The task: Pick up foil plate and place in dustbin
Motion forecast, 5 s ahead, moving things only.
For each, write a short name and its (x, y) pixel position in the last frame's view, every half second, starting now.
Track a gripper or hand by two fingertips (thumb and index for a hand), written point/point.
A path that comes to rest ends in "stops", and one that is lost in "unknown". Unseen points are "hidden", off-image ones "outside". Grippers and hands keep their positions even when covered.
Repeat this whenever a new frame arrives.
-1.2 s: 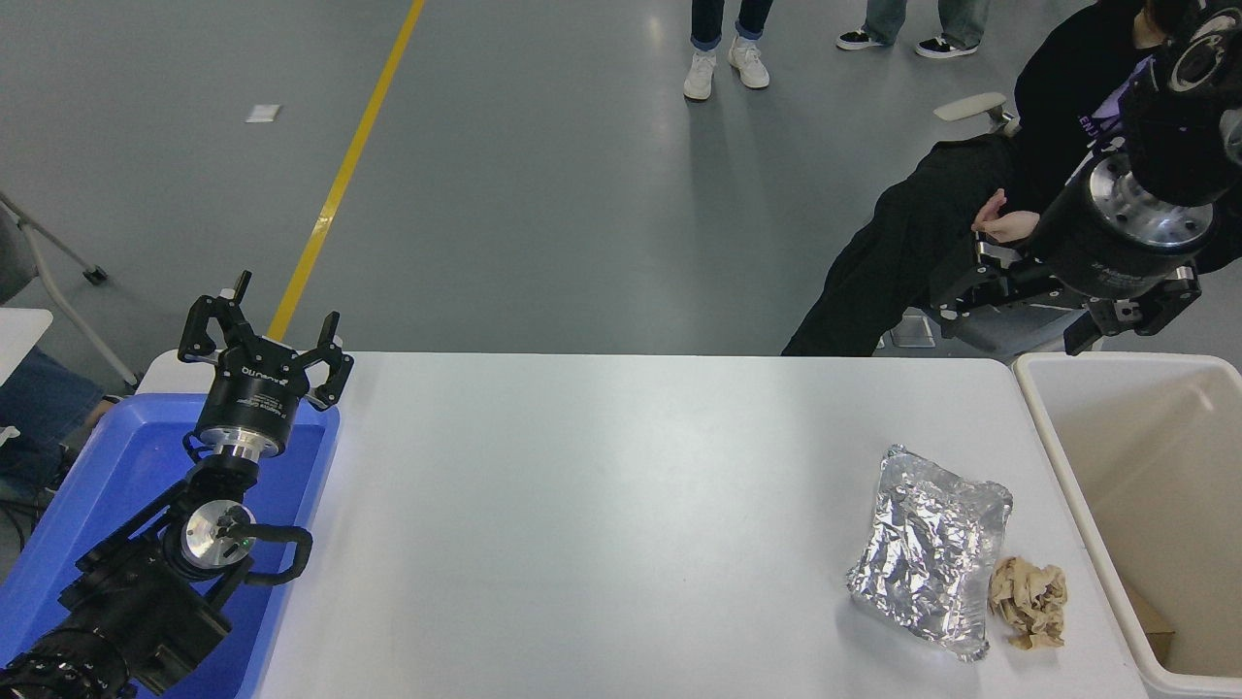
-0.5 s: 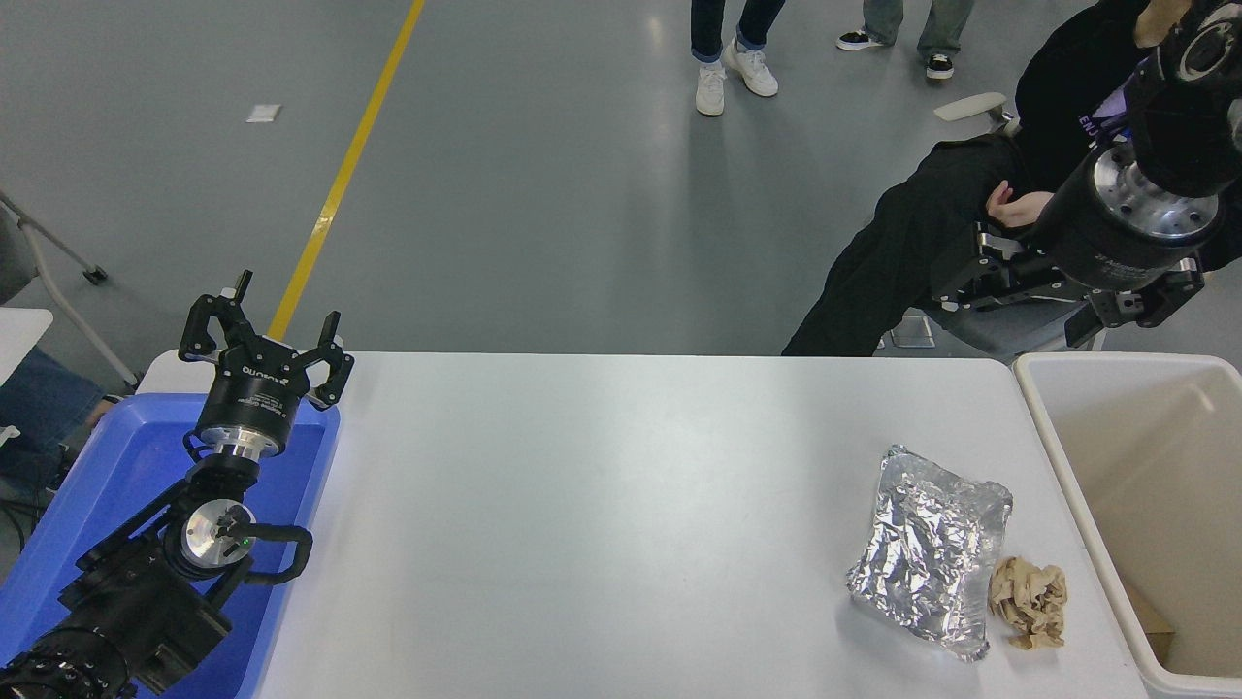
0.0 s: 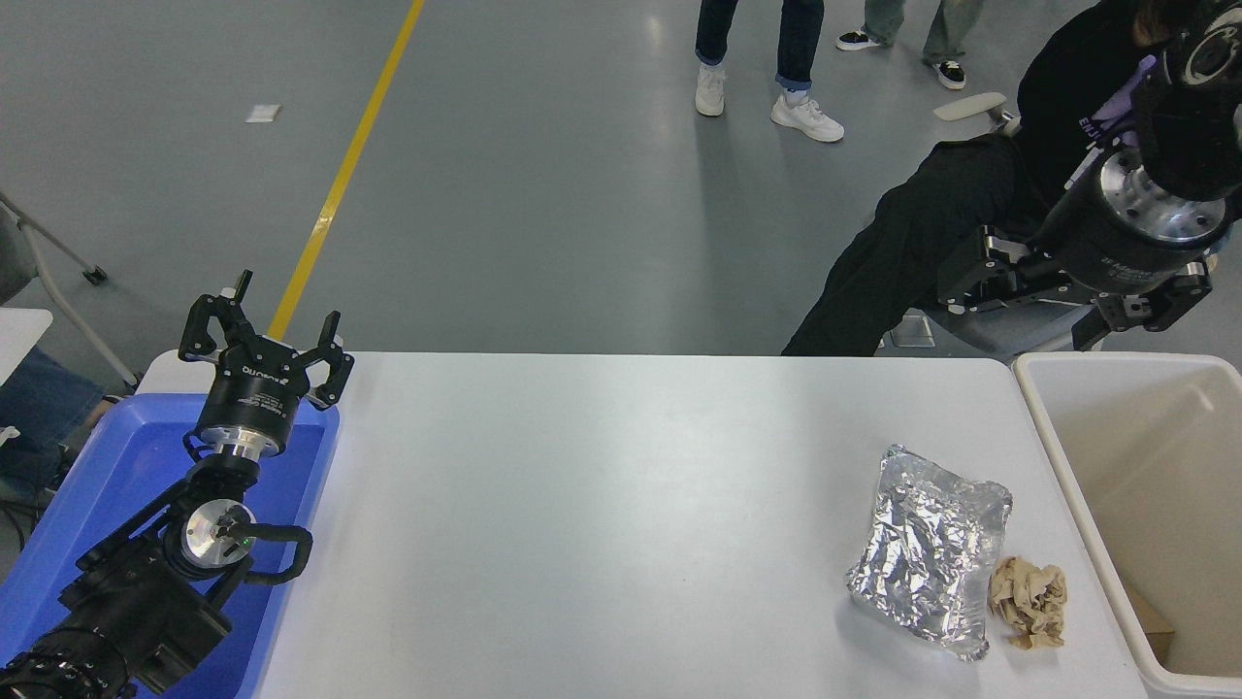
left hand: outside outside (1199, 22)/(1209, 5) (1166, 19)/(1174, 4) (1191, 28)/(1193, 8) (1167, 42)/(1173, 22) (1174, 37)/(1180, 16) (1197, 34)/(1201, 13) (1207, 38)/(1216, 16) (1209, 33)/(1219, 12) (1219, 29)/(1230, 8)
right hand: outside outside (1211, 62)/(1224, 41) outside (1193, 72)/(1207, 52) (1183, 92)/(1193, 71) (1184, 87)/(1193, 68) (1193, 83)/(1206, 64) (1206, 89)/(1216, 69) (1211, 85)/(1223, 66) (1217, 82)/(1229, 61)
robot's right gripper: (963, 322)/(1079, 340) (974, 354)/(1088, 374) (1013, 410)/(1113, 436) (992, 473)/(1081, 497) (968, 505)/(1045, 529) (970, 515)/(1045, 541) (968, 521)/(1023, 541) (980, 537)/(1003, 546) (989, 546)/(989, 546) (978, 555)/(978, 555) (965, 532)/(965, 532)

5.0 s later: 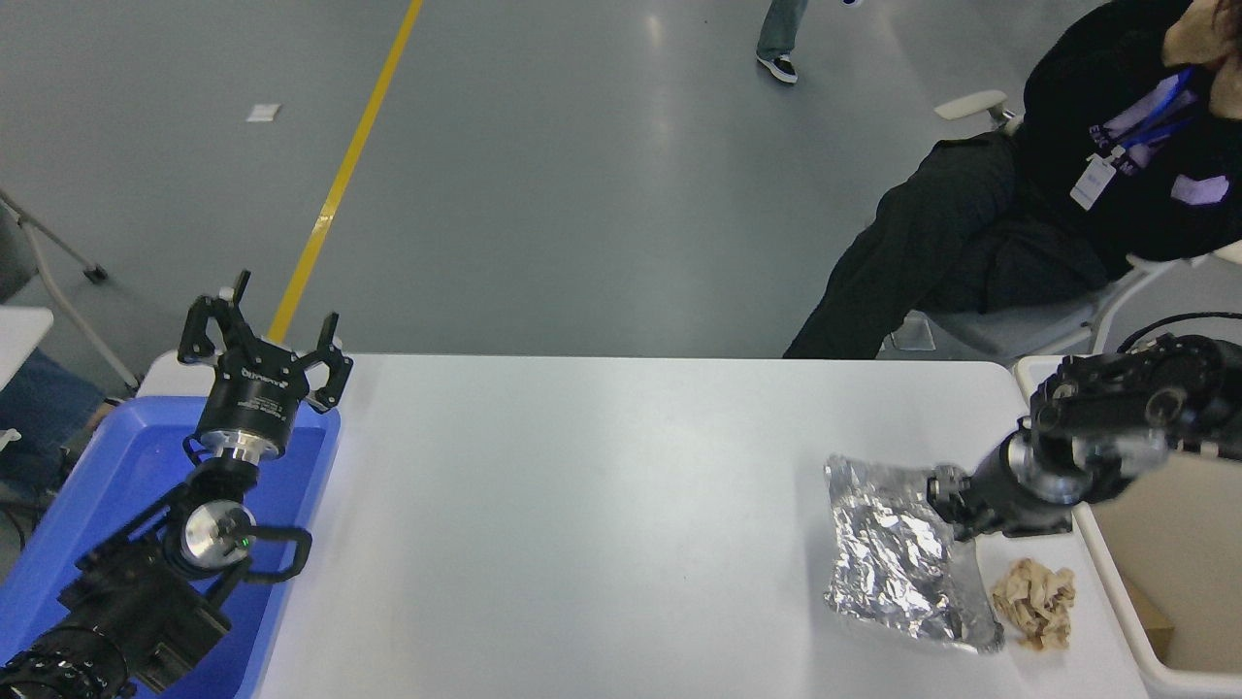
silver foil plate: (906, 551) (918, 471) (977, 390) (1179, 380) (1235, 445) (1222, 495) (1206, 513) hidden hidden hidden hidden
left hand: (1219, 29)/(1230, 8) outside outside outside outside (1021, 97)/(1008, 103) (1006, 130)/(1004, 155) (1002, 134)/(1006, 172) stops
right hand: (1217, 83)/(1228, 62) (1217, 66)/(1236, 45) (1215, 68)/(1238, 58) (1200, 66)/(1223, 63) (1178, 64)/(1201, 62) outside (1124, 194)/(1116, 212) (1093, 235)/(1067, 247) stops
robot's right gripper: (965, 536)/(965, 536) (970, 426)/(970, 426) (1034, 348)/(1034, 348) outside outside outside outside outside outside outside (1219, 390)/outside

